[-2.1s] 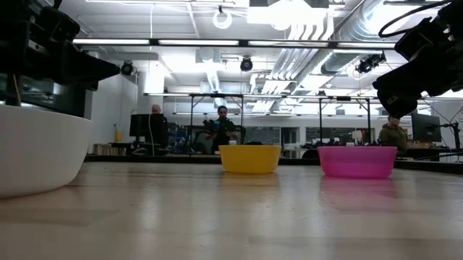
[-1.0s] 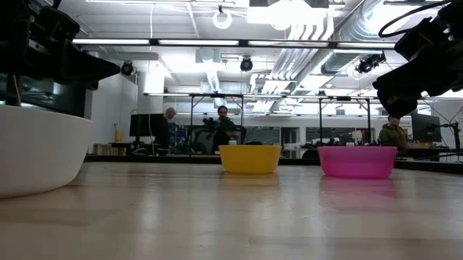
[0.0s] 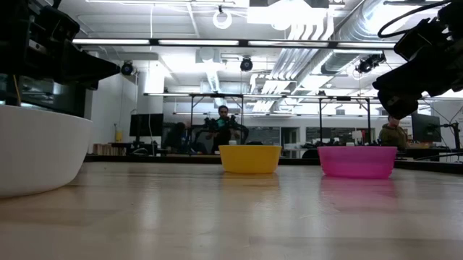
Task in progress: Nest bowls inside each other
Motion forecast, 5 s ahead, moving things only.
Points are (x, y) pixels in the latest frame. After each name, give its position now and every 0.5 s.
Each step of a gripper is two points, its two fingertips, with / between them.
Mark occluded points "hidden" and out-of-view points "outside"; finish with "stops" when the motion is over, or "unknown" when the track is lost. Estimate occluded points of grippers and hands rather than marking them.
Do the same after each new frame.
robot's right gripper: (376, 85)/(374, 88) (361, 78)/(359, 80) (334, 84)/(333, 86) (333, 104)/(332, 105) (358, 105)/(357, 106) (351, 125)/(351, 126) (353, 130)/(354, 131) (353, 138)/(353, 138) (359, 139)/(359, 139) (362, 139)/(363, 139) (362, 139)/(363, 140)

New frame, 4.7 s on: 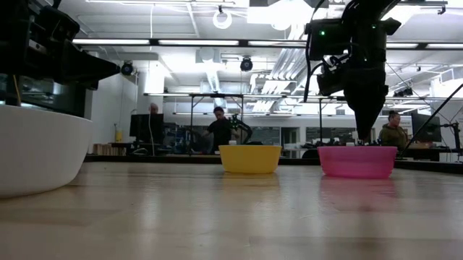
translucent pink bowl: (357, 162) (357, 162) (357, 162) (357, 162) (357, 162) (358, 162) (360, 162) (336, 137) (302, 114) (255, 92) (219, 73)
robot's right gripper: (363, 139)/(363, 140) (366, 143)/(368, 143) (367, 153)/(368, 153) (365, 153)/(366, 153) (364, 153)/(365, 153) (364, 153)/(364, 153) (364, 153)/(364, 153) (337, 123)/(337, 123) (304, 116)/(304, 116) (262, 104)/(262, 104) (217, 89)/(217, 89)

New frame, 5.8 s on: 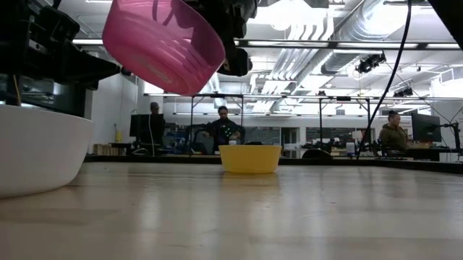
translucent pink bowl: (163, 43) (160, 42) (157, 41) (155, 40) (154, 39) (154, 39) (160, 45) (177, 64) (203, 84) (214, 91) (214, 89)
robot's left gripper: (116, 72)/(113, 70) (116, 72)/(113, 70) (116, 72)/(113, 70) (116, 72)/(113, 70) (116, 73)/(113, 70) (110, 61)/(106, 58) (84, 32)/(73, 28) outside outside (141, 37)/(131, 37) (149, 21)/(139, 22)
robot's right gripper: (191, 71)/(191, 71) (191, 68)/(191, 68) (183, 64)/(183, 64) (183, 66)/(183, 66) (183, 66)/(183, 66) (183, 66)/(183, 66) (187, 69)/(187, 69) (199, 82)/(199, 82) (231, 101)/(231, 101) (236, 102)/(236, 102) (236, 101)/(236, 101)

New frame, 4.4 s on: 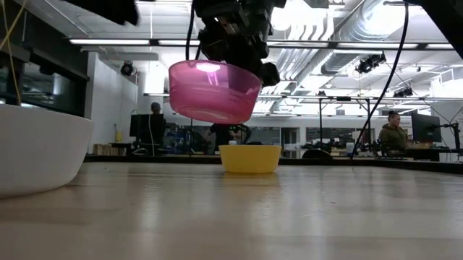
robot's left gripper: (134, 20)/(124, 20) (150, 19)/(140, 20) (169, 50)/(160, 51) (164, 49)/(153, 50) (174, 46)/(164, 47) (180, 65)/(170, 66) (175, 66)/(165, 66) (171, 73)/(160, 73) (178, 69)/(168, 69) (176, 72)/(166, 73) (178, 75)/(168, 77)

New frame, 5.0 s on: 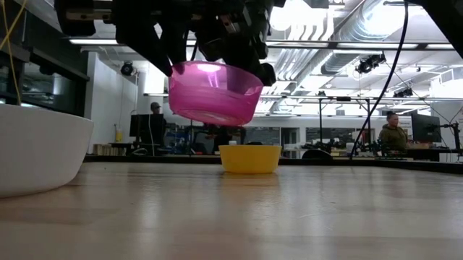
translucent pink bowl: (214, 93) (210, 88) (205, 82) (201, 77) (203, 72) (208, 68) (203, 61) (200, 58) (200, 66) (203, 57) (202, 54)
robot's left gripper: (178, 75)/(168, 77) (179, 68)/(169, 70) (175, 70)/(164, 72) (170, 32)/(158, 33) (153, 37)/(141, 37) (141, 29)/(128, 28) (149, 10)/(136, 10) (153, 7)/(140, 7) (161, 41)/(148, 42) (153, 44)/(150, 44) (152, 44)/(151, 44)
robot's right gripper: (233, 100)/(233, 100) (231, 96)/(231, 96) (226, 96)/(226, 96) (222, 93)/(222, 93) (221, 91)/(221, 91) (220, 87)/(220, 87) (212, 81)/(212, 81) (211, 81)/(211, 81) (210, 81)/(210, 81) stops

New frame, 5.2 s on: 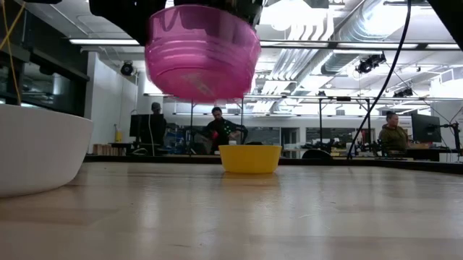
translucent pink bowl: (202, 53) (203, 50) (200, 47) (196, 47) (196, 47) (192, 43) (187, 43) (182, 43) (176, 44) (169, 56) (155, 80)
robot's left gripper: (152, 44)/(152, 44) (154, 44)/(154, 44) (149, 46)/(149, 46) (146, 42)/(146, 42) (151, 47)/(151, 47) (147, 39)/(147, 39) (139, 33)/(139, 33) (131, 38)/(131, 38) (124, 43)/(124, 43) (120, 44)/(120, 44) (104, 72)/(104, 72)
robot's right gripper: (206, 79)/(206, 80) (201, 72)/(203, 82) (199, 70)/(201, 82) (194, 67)/(197, 80) (195, 70)/(199, 83) (188, 66)/(192, 79) (186, 64)/(190, 77) (180, 56)/(184, 71) (181, 53)/(184, 68) (193, 26)/(195, 44) outside/(210, 17)

